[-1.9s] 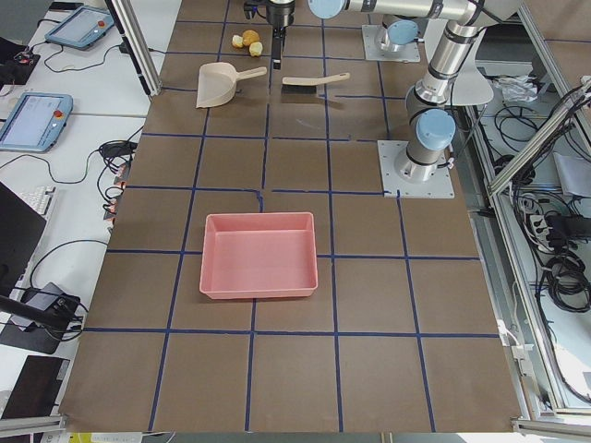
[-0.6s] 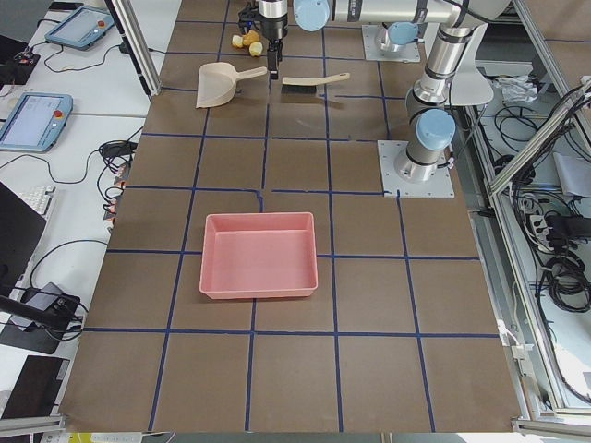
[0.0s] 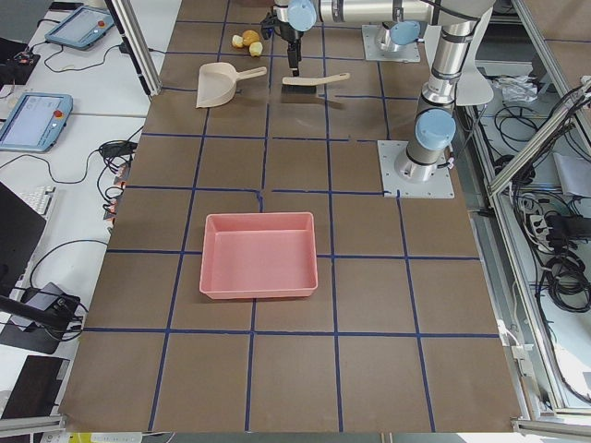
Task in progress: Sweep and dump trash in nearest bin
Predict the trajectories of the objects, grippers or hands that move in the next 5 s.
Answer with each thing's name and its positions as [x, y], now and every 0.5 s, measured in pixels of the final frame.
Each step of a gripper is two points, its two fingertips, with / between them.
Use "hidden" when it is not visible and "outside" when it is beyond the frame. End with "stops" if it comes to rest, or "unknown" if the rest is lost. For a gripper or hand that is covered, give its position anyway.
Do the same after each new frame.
beige hand brush with black bristles: [311, 83] [311, 83] [311, 83] [311, 83] [311, 82] [309, 76] [303, 65] [297, 54] [287, 48] [277, 43] [267, 38]
robot's left gripper: [296, 77]/[298, 63] [322, 72]/[323, 60] [333, 82]/[335, 69] [338, 84]/[340, 72] [339, 85]/[341, 75] [340, 82]/[341, 78] [338, 74]/[339, 70] [334, 59]/[334, 54] [309, 43]/[310, 38] [300, 47]/[301, 42] [301, 46]/[302, 41]
robot's right gripper: outside [253, 11]/outside [254, 10]/outside [258, 13]/outside [259, 12]/outside [263, 8]/outside [262, 7]/outside [262, 9]/outside [265, 27]/[262, 15] [264, 55]/[261, 42] [260, 70]/[259, 56]

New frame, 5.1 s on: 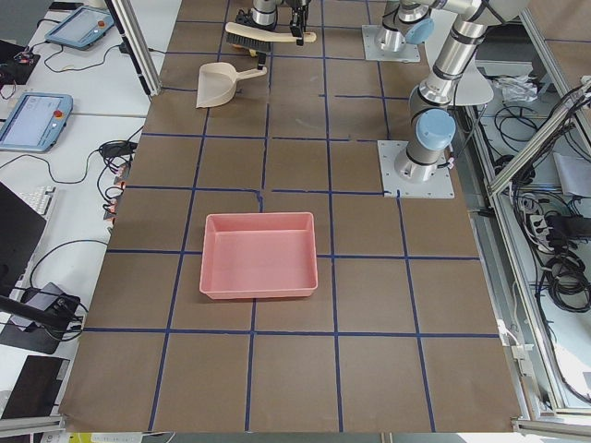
beige dustpan: [223, 83] [223, 83] [223, 83] [223, 83] [223, 83] [223, 83] [222, 82] [220, 77] [215, 47] [223, 16] [234, 3]
robot's right gripper: [259, 71]/[258, 57] [256, 76]/[255, 62] [257, 80]/[256, 67] [256, 80]/[256, 69] [257, 80]/[256, 70] [258, 80]/[258, 71] [260, 76]/[260, 71] [257, 70]/[257, 66] [254, 38]/[253, 34] outside outside

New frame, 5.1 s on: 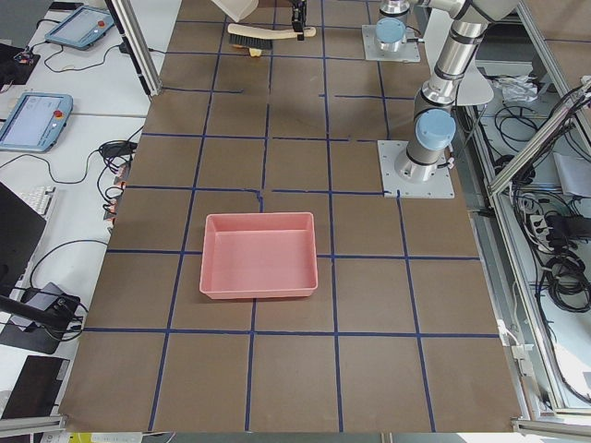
beige dustpan: [236, 1] [244, 6] [251, 12] [255, 16] [255, 18] [256, 20] [255, 21] stops
small pale bread piece: [237, 42] [237, 42] [237, 42] [237, 42] [237, 41] [237, 41] [237, 41] [237, 41] [238, 38] [240, 33] [241, 28]
robot's left gripper: [301, 40]/[302, 35] [301, 39]/[303, 34] [297, 40]/[299, 35] [291, 40]/[292, 36] [291, 35]/[290, 31] [291, 36]/[290, 32] [293, 38]/[291, 34] [292, 37]/[290, 34] [288, 38]/[286, 34] stops

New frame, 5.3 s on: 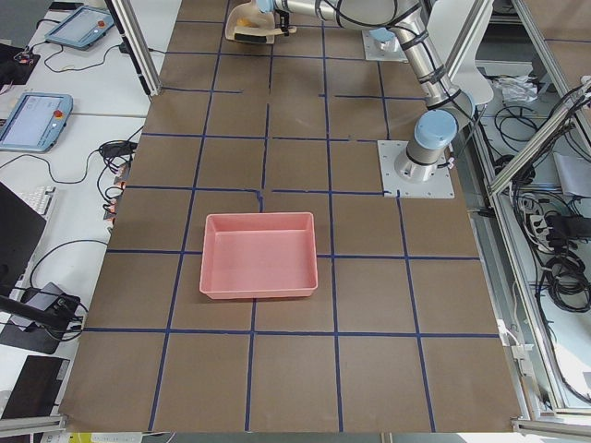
beige hand brush with black bristles: [259, 34] [265, 24] [268, 17] [267, 12] [266, 13] [272, 30] [294, 63] [299, 72] [305, 81] [307, 85] [307, 85]
beige dustpan: [250, 23] [250, 23] [250, 23] [250, 22] [248, 21] [242, 15] [241, 3] hidden hidden hidden hidden
orange-brown round lump: [249, 25] [247, 19] [247, 17] [247, 17] [245, 15] [242, 13] hidden hidden hidden hidden hidden
small pale bread piece: [242, 25] [242, 28] [242, 28] [242, 28] [240, 26] [235, 17] [234, 2] hidden hidden hidden hidden
small yellow chunk: hidden hidden hidden hidden [266, 25] hidden [257, 5] hidden hidden hidden hidden
robot's left gripper: [287, 36]/[287, 32] [291, 33]/[293, 28] [291, 30]/[294, 27] [291, 25]/[294, 21] [291, 18]/[293, 14] [299, 35]/[301, 31] [326, 68]/[326, 64] [337, 83]/[338, 79] [335, 84]/[336, 79] stops

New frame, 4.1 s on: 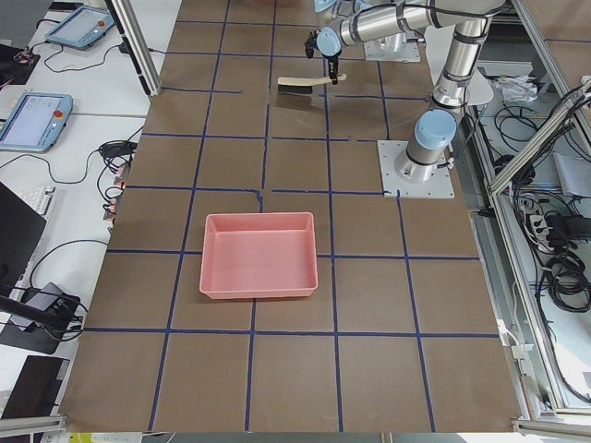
beige dustpan: hidden hidden hidden hidden hidden hidden hidden hidden [218, 8] [220, 23] [224, 45]
robot's left gripper: [336, 85]/[336, 81] [335, 88]/[336, 83] [336, 89]/[337, 84] [336, 91]/[337, 78] [331, 85]/[332, 71] [308, 55]/[311, 39] [293, 43]/[298, 25] [288, 48]/[291, 30] [286, 52]/[287, 33] [285, 57]/[286, 39] [286, 56]/[287, 38]
robot's right gripper: outside outside outside outside outside outside outside outside outside [258, 11]/[257, 6] [262, 42]/[262, 37]

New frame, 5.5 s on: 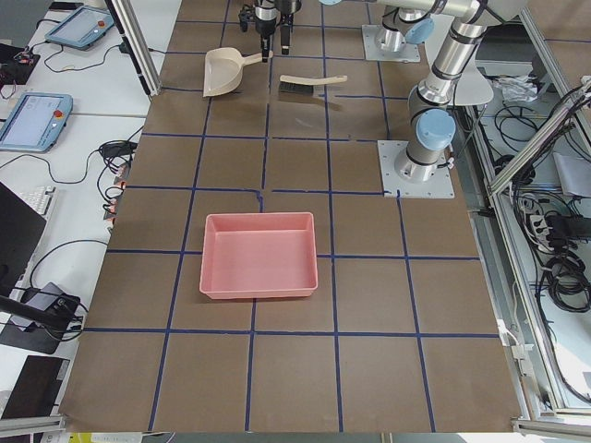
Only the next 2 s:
beige dustpan: [228, 69] [230, 76] [231, 83] stops
robot's right gripper: [265, 63]/[265, 58] [266, 73]/[266, 68] [268, 76]/[268, 71] [264, 71]/[264, 57] [266, 32]/[265, 19]

